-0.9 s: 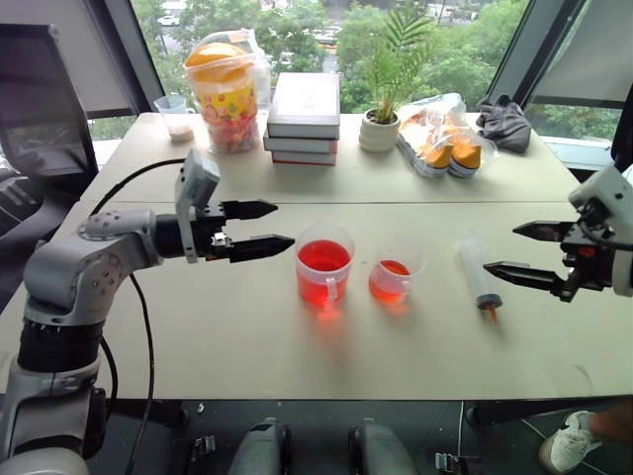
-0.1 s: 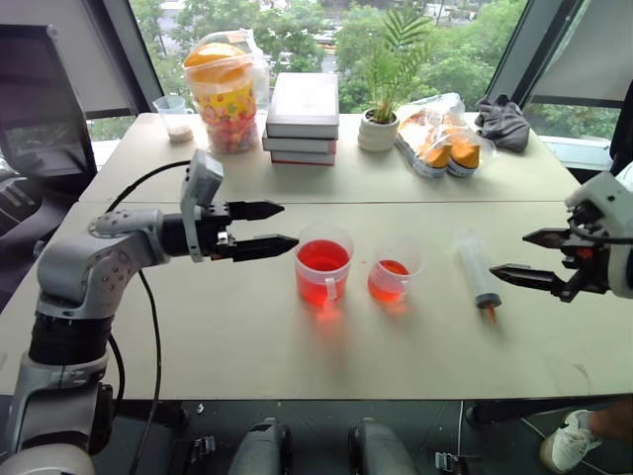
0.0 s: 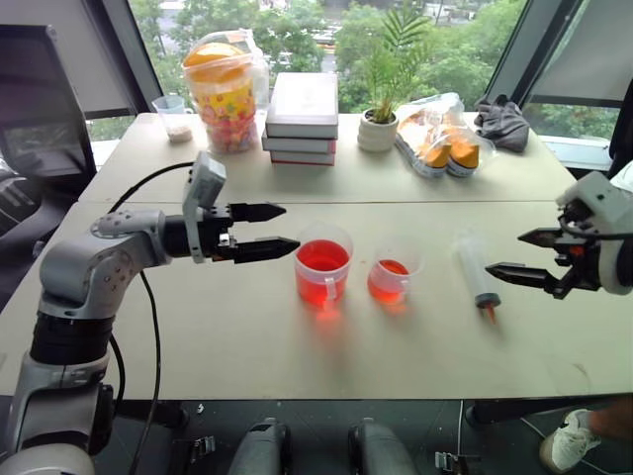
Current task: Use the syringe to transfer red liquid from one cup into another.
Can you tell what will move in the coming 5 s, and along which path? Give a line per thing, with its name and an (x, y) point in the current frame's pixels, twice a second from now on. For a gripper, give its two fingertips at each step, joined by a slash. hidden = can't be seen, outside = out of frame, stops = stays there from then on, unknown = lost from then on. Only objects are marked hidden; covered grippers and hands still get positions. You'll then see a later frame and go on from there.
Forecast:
clear plastic syringe with orange tip: (479, 273) (479, 272) (479, 272) (479, 268) (412, 244) (344, 220) (315, 217) (315, 218) (318, 214) (318, 211) (314, 216)
left gripper: (287, 210)/(301, 243) (288, 207)/(302, 241) (288, 204)/(304, 238) (288, 200)/(304, 234) (290, 177)/(305, 211) (292, 155)/(307, 188) (303, 152)/(315, 178) (313, 163)/(320, 174) (318, 160)/(322, 168) (316, 151)/(320, 159) (300, 128)/(311, 145)
right gripper: (517, 237)/(485, 268) (497, 245)/(473, 267) (477, 253)/(462, 265) (461, 253)/(453, 258) (402, 226)/(387, 237) (342, 199)/(321, 216) (317, 196)/(294, 216) (317, 197)/(295, 217) (319, 195)/(297, 215) (319, 196)/(299, 216) (317, 204)/(297, 224)

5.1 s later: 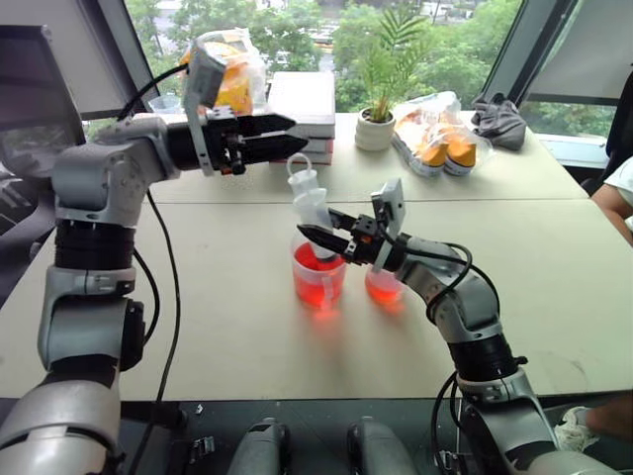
clear plastic syringe with orange tip: (314, 217) (329, 168) (358, 181) (387, 193) (405, 201) (403, 204) (403, 207) (399, 207) (404, 196) (487, 180) (492, 275)
left gripper: (297, 123)/(309, 142) (289, 133)/(303, 160) (334, 131)/(345, 152) (379, 130)/(388, 144) (405, 127)/(412, 137) (407, 137)/(413, 146) (408, 149)/(414, 158) (382, 132)/(392, 152) (342, 128)/(357, 154) (303, 170)/(319, 198) (295, 175)/(315, 203)
right gripper: (316, 206)/(297, 227) (331, 156)/(307, 174) (363, 169)/(335, 185) (394, 181)/(364, 195) (412, 188)/(381, 202) (410, 188)/(379, 203) (412, 187)/(380, 201) (409, 187)/(376, 201) (412, 174)/(380, 188) (478, 162)/(465, 169) (478, 257)/(469, 263)

